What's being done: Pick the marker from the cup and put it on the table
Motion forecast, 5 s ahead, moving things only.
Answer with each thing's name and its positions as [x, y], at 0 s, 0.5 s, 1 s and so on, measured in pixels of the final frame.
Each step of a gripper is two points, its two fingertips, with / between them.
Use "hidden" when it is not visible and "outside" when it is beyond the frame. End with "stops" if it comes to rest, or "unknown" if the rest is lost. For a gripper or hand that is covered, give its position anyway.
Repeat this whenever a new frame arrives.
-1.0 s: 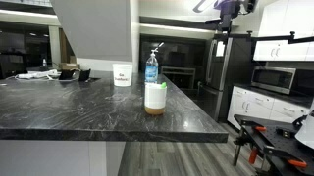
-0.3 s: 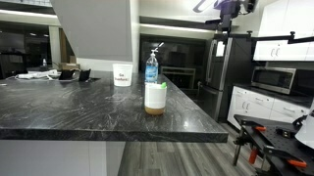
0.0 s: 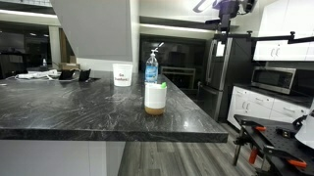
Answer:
green and white marker: [158, 95] [158, 95] [158, 95] [158, 95] [158, 95] [158, 95] [158, 95] [158, 95] [158, 94] [157, 84] [160, 66]
white mug with cork base: [156, 99] [156, 99] [156, 99] [156, 99] [156, 99] [156, 99] [156, 99] [156, 99] [156, 99] [153, 100] [149, 100]
gripper: [222, 44]/[222, 41] [200, 47]/[203, 46] [177, 53]/[182, 54] [162, 62]/[168, 65] [156, 77]/[159, 78] [155, 82]/[157, 84] [156, 86]/[159, 88] [158, 90]/[161, 93] [160, 93]/[161, 95] [157, 84]/[159, 85] [162, 65]/[163, 65]

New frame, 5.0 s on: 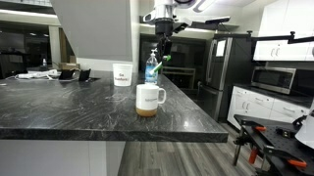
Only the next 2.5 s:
green and white marker: [160, 66] [173, 67] [180, 77] [177, 87] [176, 96] [176, 104]
gripper: [162, 65]/[163, 65] [175, 65]/[178, 65] [181, 76]/[184, 76] [177, 87]/[180, 87] [175, 94]/[179, 94] [165, 86]/[179, 87]

